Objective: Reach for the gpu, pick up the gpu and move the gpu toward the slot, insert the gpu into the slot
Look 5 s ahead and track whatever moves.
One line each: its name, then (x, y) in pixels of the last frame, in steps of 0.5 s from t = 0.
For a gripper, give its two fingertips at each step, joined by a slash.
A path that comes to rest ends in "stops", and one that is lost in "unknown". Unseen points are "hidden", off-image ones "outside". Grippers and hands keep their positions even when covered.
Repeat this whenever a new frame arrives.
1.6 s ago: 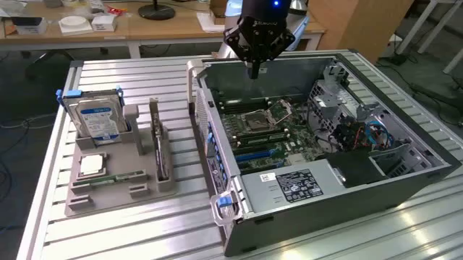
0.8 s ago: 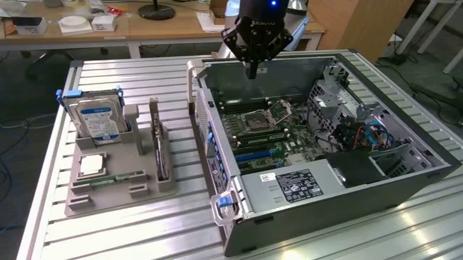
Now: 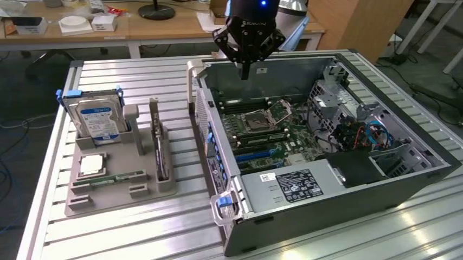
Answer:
gripper: (242, 78)/(242, 78) (237, 79)/(237, 79) (233, 79)/(233, 79) (230, 80)/(230, 80) (226, 80)/(226, 80) (222, 80)/(222, 80) (218, 81)/(218, 81) (215, 81)/(215, 81) (211, 81)/(211, 81) (207, 82)/(207, 82) (203, 82)/(203, 82)

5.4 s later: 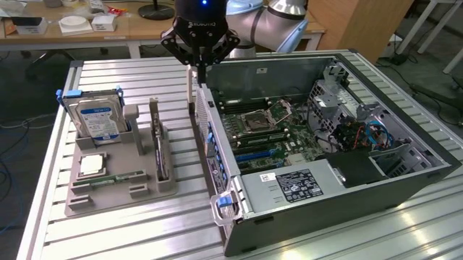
gripper: (200, 82)/(200, 82) (197, 83)/(197, 83) (193, 83)/(193, 83) (189, 83)/(188, 83) (184, 84)/(184, 84) (179, 84)/(179, 84) (174, 85)/(174, 85) (168, 86)/(168, 86) (162, 86)/(162, 86) (157, 87)/(157, 87) (152, 87)/(152, 87)

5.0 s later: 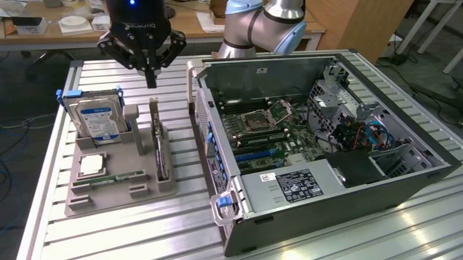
gripper: (152, 87)/(152, 87) (150, 87)/(150, 87) (150, 87)/(149, 87) (150, 87)/(149, 87) (155, 87)/(143, 88) (160, 86)/(137, 88) (161, 88)/(136, 91) (161, 92)/(137, 95) (162, 97)/(138, 99) (163, 102)/(138, 105) (164, 112)/(140, 115)

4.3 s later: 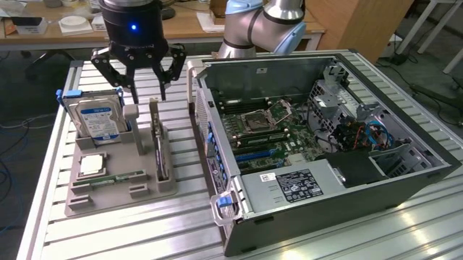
gripper: (162, 100)/(138, 103) (163, 108)/(139, 111) (164, 115)/(140, 118) (165, 119)/(141, 122) (165, 122)/(142, 126) (166, 126)/(143, 129) (167, 129)/(144, 132) (167, 132)/(144, 135) (167, 135)/(145, 138) (168, 137)/(146, 140) (168, 139)/(146, 142)

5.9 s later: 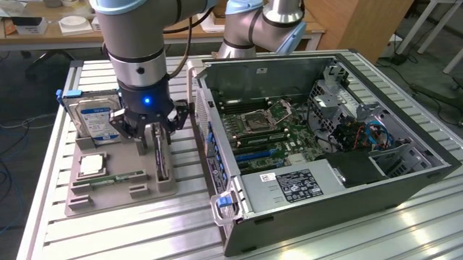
gripper: (168, 142)/(147, 146) (168, 144)/(147, 147) (168, 146)/(147, 149) (168, 148)/(148, 152) (168, 151)/(148, 154) (169, 152)/(149, 155) (169, 152)/(149, 155) (167, 152)/(153, 155) stops

